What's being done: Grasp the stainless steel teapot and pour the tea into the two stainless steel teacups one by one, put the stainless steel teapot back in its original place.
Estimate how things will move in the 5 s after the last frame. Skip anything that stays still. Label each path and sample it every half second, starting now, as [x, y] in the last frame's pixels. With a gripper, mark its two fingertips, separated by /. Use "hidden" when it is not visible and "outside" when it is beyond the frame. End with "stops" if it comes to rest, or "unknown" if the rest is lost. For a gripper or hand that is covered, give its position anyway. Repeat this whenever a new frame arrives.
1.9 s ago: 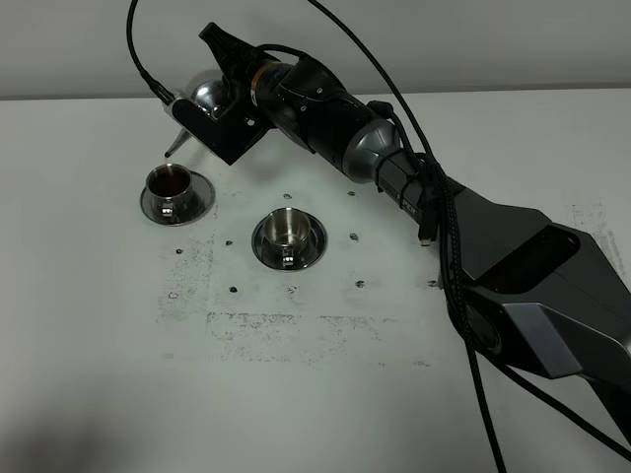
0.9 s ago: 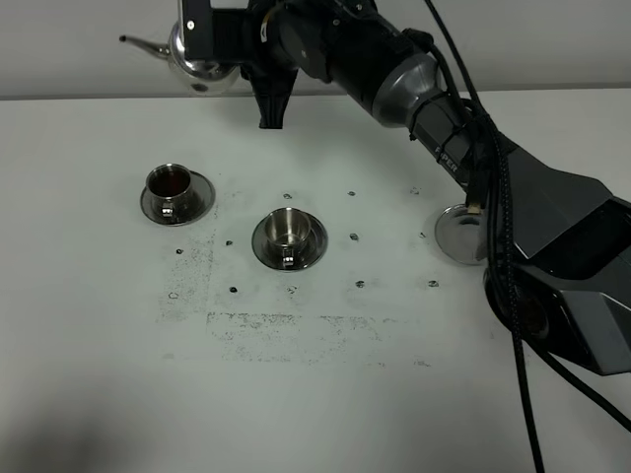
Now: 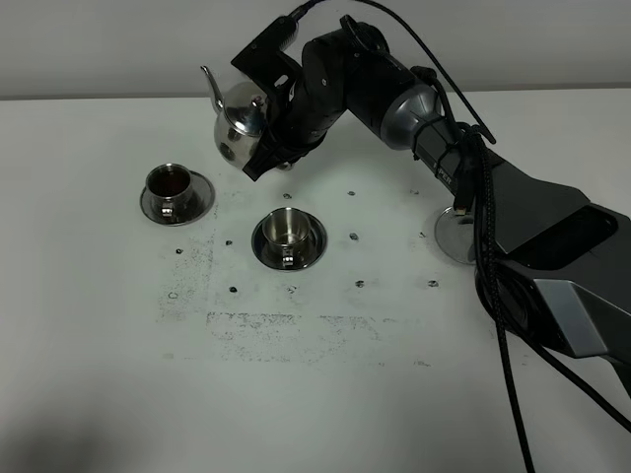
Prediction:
stainless steel teapot: [247, 125] [249, 143] [262, 121] [286, 89] [294, 41] [328, 86] [370, 112] [409, 127] [394, 147] [380, 167] [370, 186]
black robot gripper: [273, 149]/[282, 142] [275, 166]/[284, 159] [290, 143]/[299, 137] [317, 113]/[326, 106] [326, 68]/[335, 61] [363, 109]/[372, 102] [407, 135]/[416, 127] [447, 149]/[456, 141] [434, 165]/[440, 156] [420, 181]/[423, 171] [411, 195]/[412, 184]

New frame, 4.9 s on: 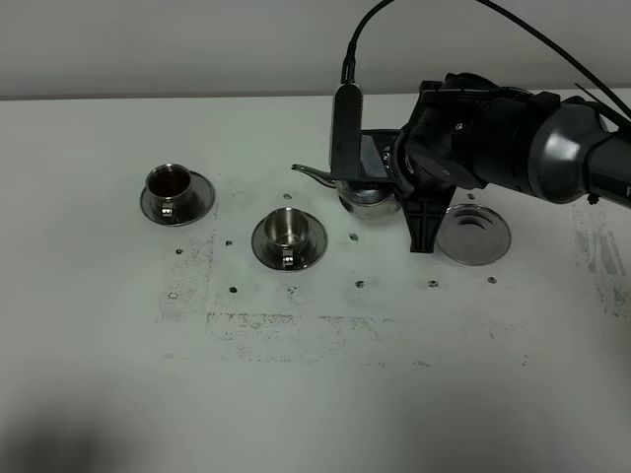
stainless steel teapot: [370, 182] [369, 195] [358, 191] [354, 186] [351, 180] [351, 173] [350, 168] [348, 165] [347, 163] [346, 160] [344, 155]
black robot gripper: [410, 193]/[411, 182] [412, 198]/[410, 188] [399, 190]/[397, 179] [394, 181]/[391, 170] [390, 171]/[385, 161] [387, 160]/[382, 151] [386, 154]/[379, 144] [384, 150]/[377, 141] [382, 147]/[375, 138] [380, 144]/[373, 135] [378, 138]/[371, 130]

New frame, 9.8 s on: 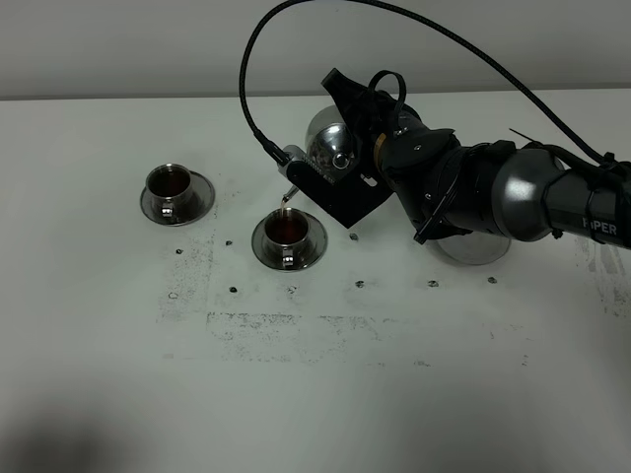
stainless steel teapot: [340, 144] [335, 150] [333, 138] [364, 92] [383, 109] [375, 156] [375, 167] [406, 172] [446, 180] [472, 189] [472, 199]
black robot gripper: [373, 125]/[366, 117] [370, 133]/[363, 124] [372, 129]/[367, 118] [401, 108]/[404, 98] [409, 139]/[418, 132] [398, 184]/[407, 178] [397, 194]/[407, 188] [428, 200]/[438, 194] [468, 208]/[479, 204] [494, 218]/[504, 214] [492, 228]/[503, 224]

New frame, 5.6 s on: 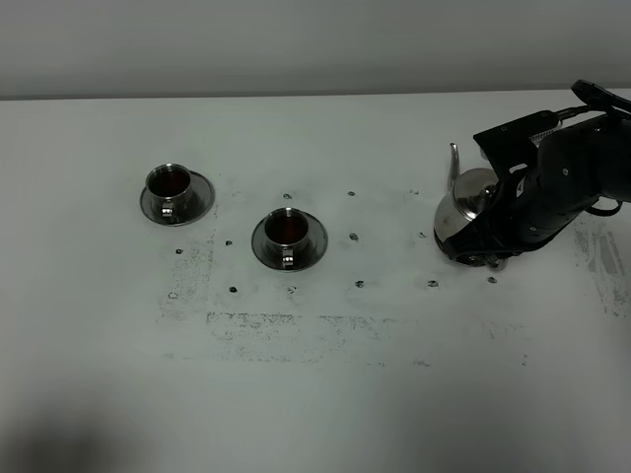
black robot gripper: [491, 240]/[502, 236] [489, 241]/[505, 236] [488, 242]/[525, 231] [521, 233]/[558, 223] outside outside outside outside outside outside outside

